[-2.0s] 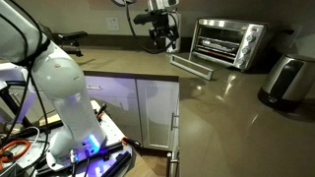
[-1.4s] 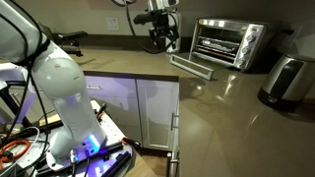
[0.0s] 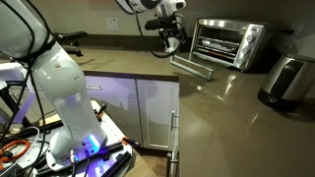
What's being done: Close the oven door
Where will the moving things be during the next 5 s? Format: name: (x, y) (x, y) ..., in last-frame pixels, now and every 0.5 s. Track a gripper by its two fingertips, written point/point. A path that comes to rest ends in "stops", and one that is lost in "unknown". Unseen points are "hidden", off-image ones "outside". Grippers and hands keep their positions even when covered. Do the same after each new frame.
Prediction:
gripper: (183, 48)/(169, 48) (183, 54)/(174, 52) (178, 55)/(176, 54) (173, 59)/(173, 59) (174, 65)/(174, 65) (178, 68)/(178, 68) (182, 67)/(182, 67) (181, 69)/(181, 69) (184, 69)/(184, 69) (188, 68)/(188, 68) (189, 67)/(189, 67)

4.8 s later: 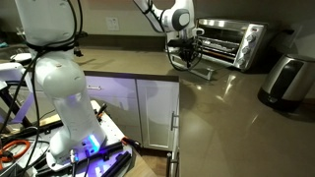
toaster oven door: (199, 63) (200, 61) (200, 59) (201, 56) (203, 54) (204, 52) (207, 49) (209, 46) (211, 44) stops
gripper: (189, 67)/(189, 67) (191, 66)/(190, 66) (196, 62)/(196, 62) (202, 58)/(202, 58) (204, 56)/(204, 56) (210, 52)/(210, 52) (215, 47)/(215, 47) (221, 39)/(221, 39) (228, 27)/(227, 27) (224, 13)/(224, 13) (224, 23)/(224, 23)

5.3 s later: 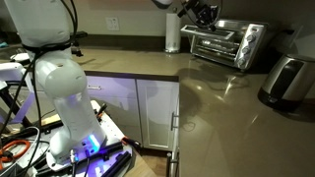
gripper: (215, 30)/(215, 30) (204, 35)/(204, 35) (208, 32)/(208, 32) (206, 35)/(206, 36) (205, 37)/(205, 37) (212, 35)/(212, 35) (213, 34)/(213, 34) (201, 38)/(201, 38) (201, 43)/(201, 43) (213, 37)/(213, 37) (209, 34)/(209, 34)

